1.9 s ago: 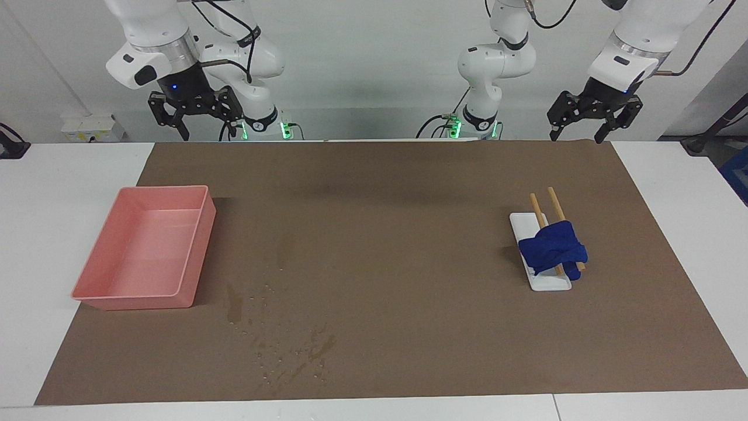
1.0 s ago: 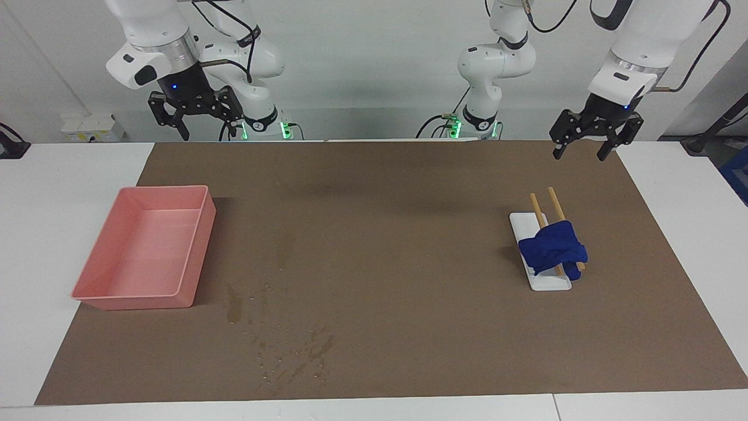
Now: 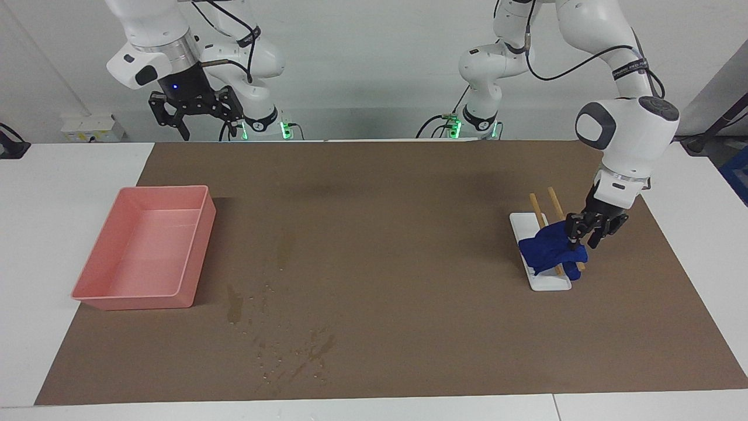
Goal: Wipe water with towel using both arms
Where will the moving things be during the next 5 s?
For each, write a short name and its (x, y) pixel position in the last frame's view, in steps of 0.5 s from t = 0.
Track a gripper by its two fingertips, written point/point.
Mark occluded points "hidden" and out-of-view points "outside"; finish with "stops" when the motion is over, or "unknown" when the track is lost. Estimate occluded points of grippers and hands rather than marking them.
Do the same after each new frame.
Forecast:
blue towel: (554, 248) (554, 248) (552, 239) (498, 205) (436, 187) (411, 192) (362, 182) (343, 170) (347, 163) stops
robot's left gripper: (574, 249)/(593, 247) (583, 248)/(584, 248) (578, 232)/(579, 232) (544, 184)/(545, 183) (459, 171)/(459, 170) (428, 177)/(427, 175) (379, 160)/(378, 159) (348, 139)/(347, 138) (342, 125)/(341, 124) (343, 126)/(342, 125) (357, 135)/(347, 121)
robot's right gripper: (189, 137)/(233, 134) (189, 137)/(233, 134) (189, 137)/(233, 134) (191, 137)/(235, 134) (230, 131)/(265, 132) (295, 133)/(313, 141) (328, 140)/(338, 149) (333, 145)/(345, 156) (336, 153)/(343, 160) stops

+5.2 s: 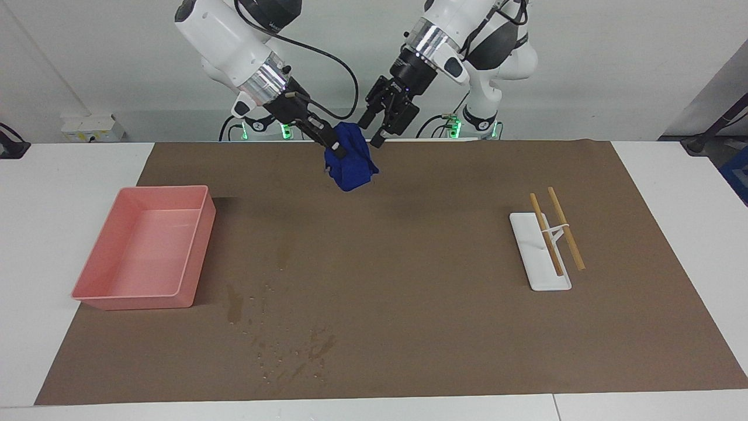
blue towel: (351, 159) (330, 162) (309, 188) (303, 219) (301, 239) (291, 246) (278, 259) (272, 263) (271, 264) (265, 271) (267, 274)
robot's left gripper: (375, 144)/(362, 128) (452, 175)/(451, 161) (507, 173)/(537, 168) (549, 147)/(590, 147) (554, 152)/(596, 155) (549, 149)/(590, 153) (549, 149)/(590, 154) (555, 149)/(596, 153) stops
robot's right gripper: (340, 154)/(343, 156) (316, 158)/(322, 158) (299, 195)/(306, 194) (299, 232)/(305, 231) (288, 241)/(294, 240) (276, 250)/(283, 249) (262, 264)/(269, 262) (256, 268)/(263, 266) (250, 272)/(257, 270) (247, 286)/(254, 283) (251, 280)/(258, 278)

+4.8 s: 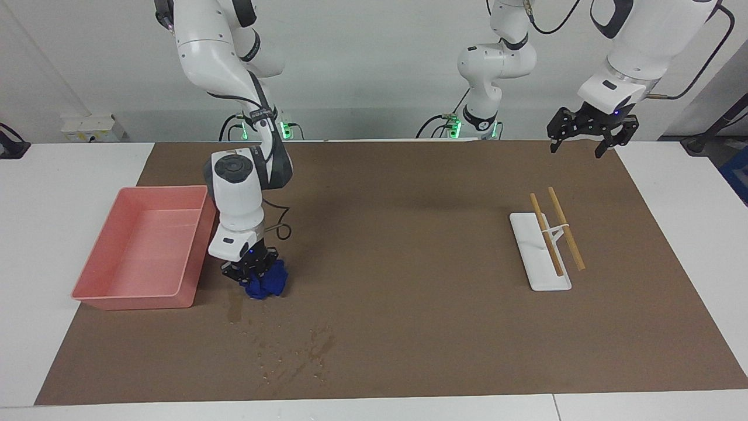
blue towel: (264, 278) (273, 266) (286, 246) (289, 240) (289, 236) (270, 251) (252, 274) (240, 293) (232, 310) (205, 334) (172, 297)
robot's right gripper: (250, 286)/(257, 283) (259, 268)/(266, 266) (271, 249)/(277, 247) (281, 237)/(287, 235) (274, 243)/(280, 241) (252, 261)/(258, 259) (233, 285)/(239, 282) (223, 301)/(229, 298) (215, 319)/(222, 316) (201, 329)/(208, 325) (171, 297)/(179, 292)

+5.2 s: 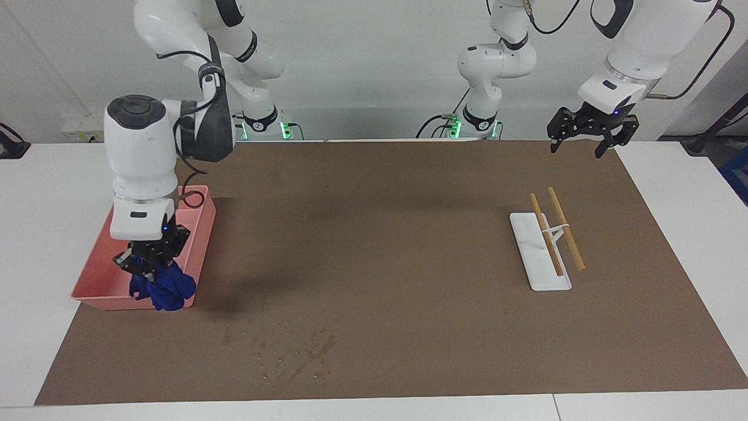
blue towel: (162, 284) (136, 229) (144, 239) (166, 235) stops
robot's right gripper: (153, 280)/(161, 275) (119, 227)/(128, 223) (130, 237)/(138, 234) (149, 232)/(159, 228) (135, 222)/(171, 211) (147, 165)/(191, 156) (183, 157)/(225, 152) (193, 155)/(234, 149) (214, 159)/(255, 154) (202, 160)/(245, 157) (191, 166)/(234, 163)

